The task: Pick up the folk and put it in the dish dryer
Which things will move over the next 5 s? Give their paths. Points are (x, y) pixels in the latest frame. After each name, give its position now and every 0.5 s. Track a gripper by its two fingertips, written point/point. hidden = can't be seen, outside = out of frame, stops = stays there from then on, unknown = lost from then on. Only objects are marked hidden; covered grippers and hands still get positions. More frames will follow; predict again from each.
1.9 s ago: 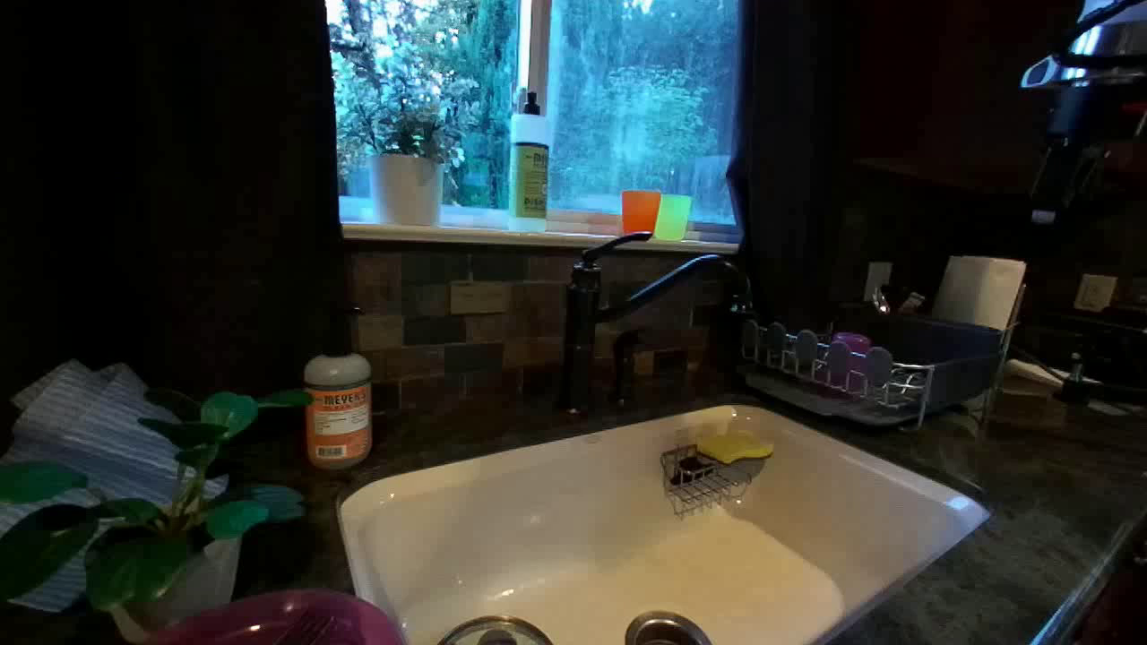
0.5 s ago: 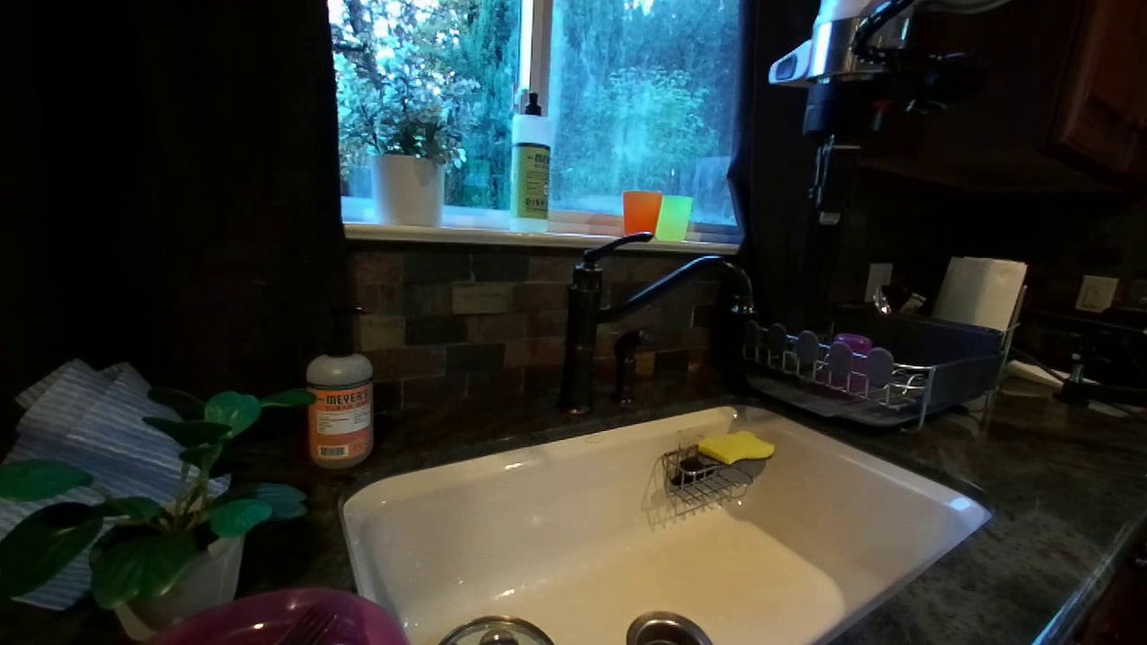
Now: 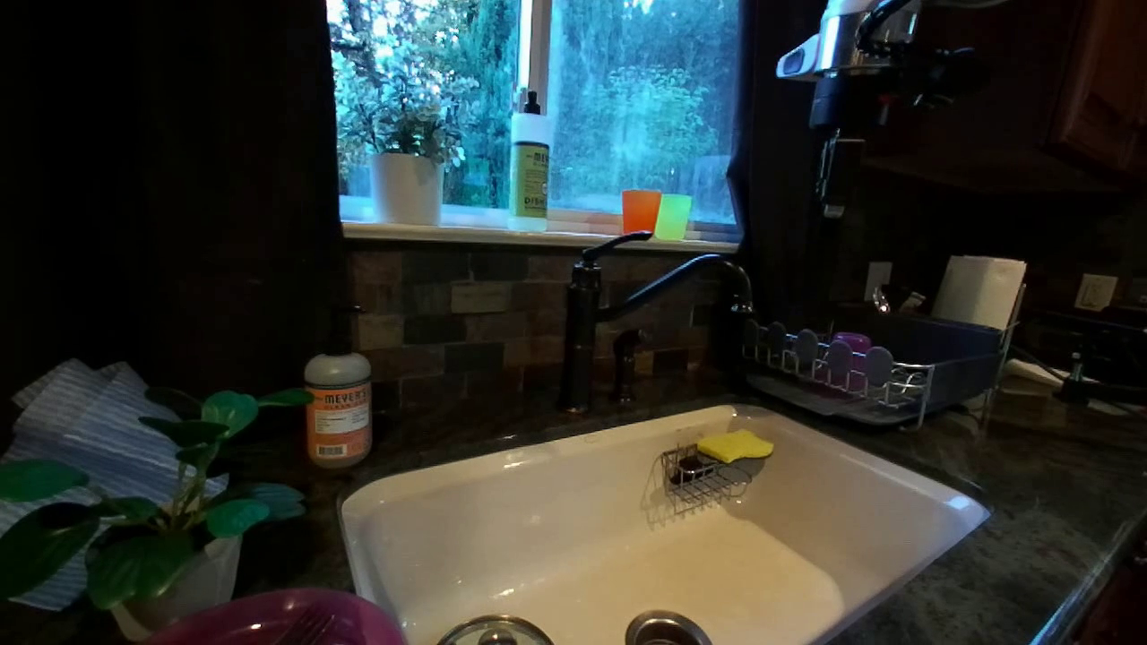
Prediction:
black robot gripper: (819, 220)/(832, 233) (820, 223)/(832, 236) (791, 229)/(806, 239) (678, 252)/(699, 270) (553, 275)/(586, 301) (507, 282)/(545, 310) (424, 310)/(464, 345) (291, 370)/(337, 415) (191, 416)/(271, 466) (99, 468)/(205, 526) (36, 541)/(136, 622)

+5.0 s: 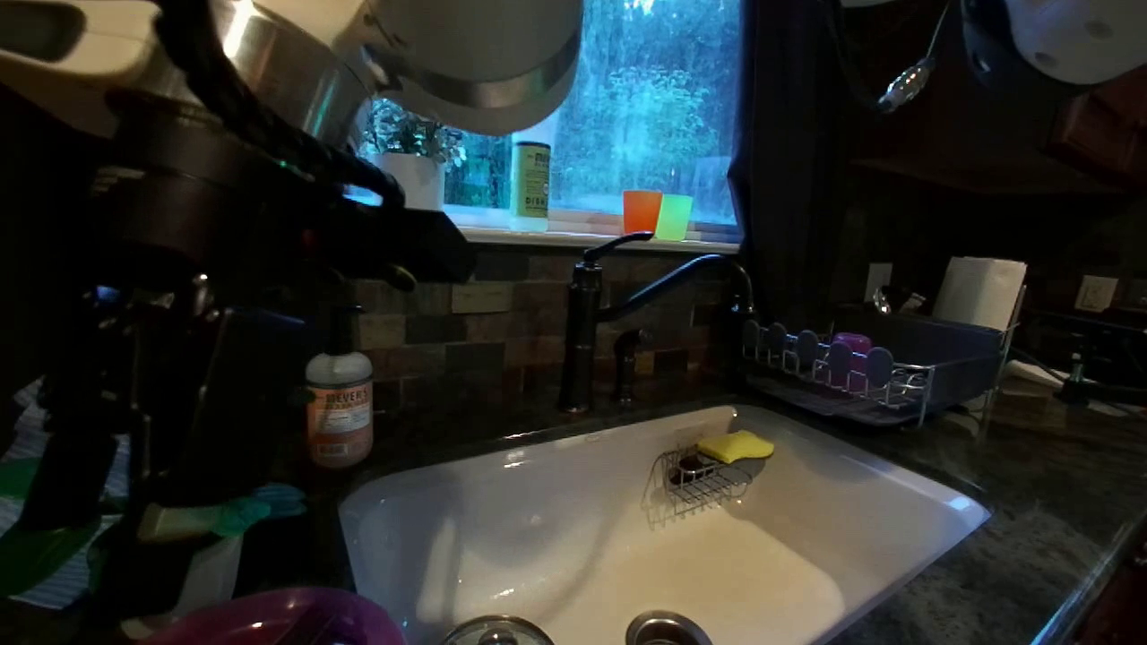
metal fork: (301, 634) hidden (301, 634) hidden hidden hidden hidden hidden (373, 460) (507, 365) (642, 299)
black robot gripper: (36, 541)/(136, 622) (163, 602)/(302, 643) (245, 598)/(358, 643) (190, 637)/(291, 643) (195, 643)/(278, 643) (190, 643)/(256, 643) (182, 643)/(200, 643) (163, 619)/(181, 621) (353, 490)/(368, 501) (546, 355)/(560, 369) (662, 296)/(674, 308)

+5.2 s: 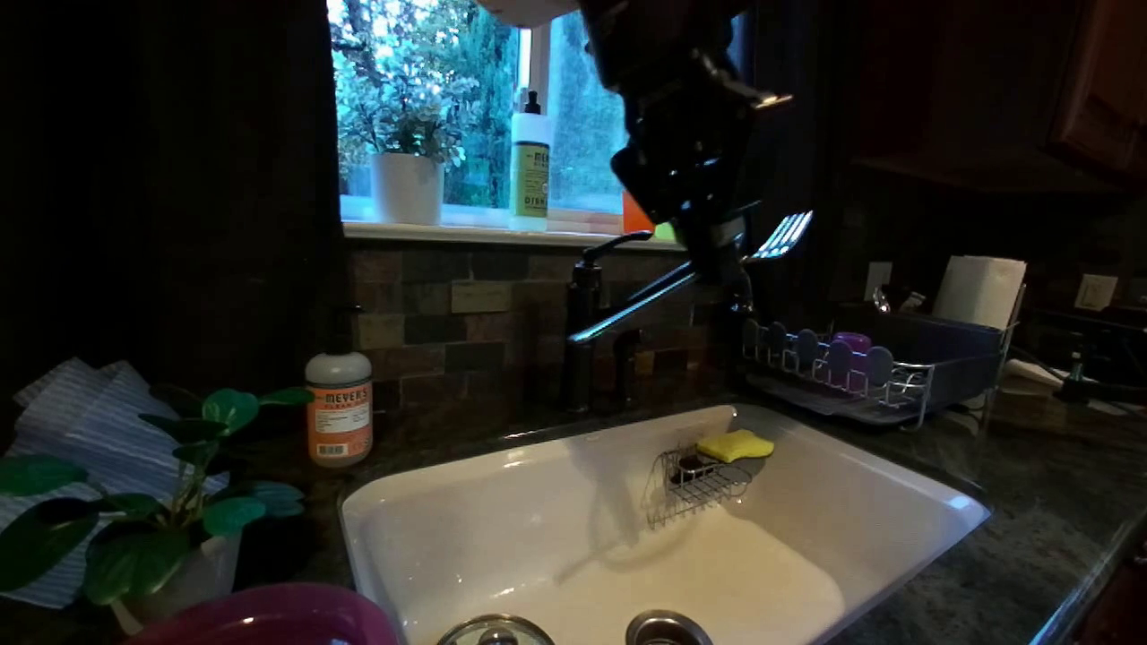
metal fork: (695, 272) (886, 156) (918, 138) (1023, 111) (1033, 112) (1002, 158) (1012, 187) (994, 213) (982, 254) (955, 273) (935, 290)
black robot gripper: (708, 272)/(720, 283) (891, 156)/(902, 162) (921, 138)/(932, 143) (1024, 105)/(1035, 111) (1035, 107)/(1045, 112) (1002, 154)/(1012, 160) (1012, 180)/(1023, 185) (994, 206)/(1004, 211) (981, 245)/(990, 251) (957, 266)/(966, 271) (936, 284)/(945, 290)

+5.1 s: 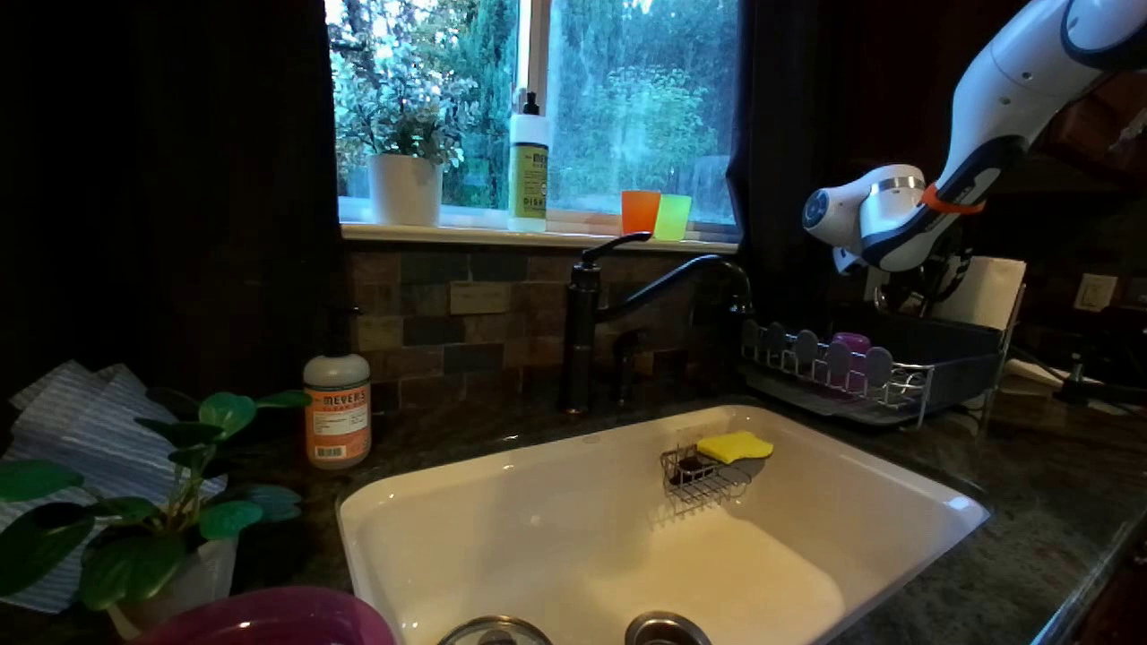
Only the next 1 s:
metal fork: (932, 292) (916, 305) (912, 306)
black robot gripper: (934, 287)/(943, 292) (912, 300)/(941, 309) (910, 290)/(943, 301)

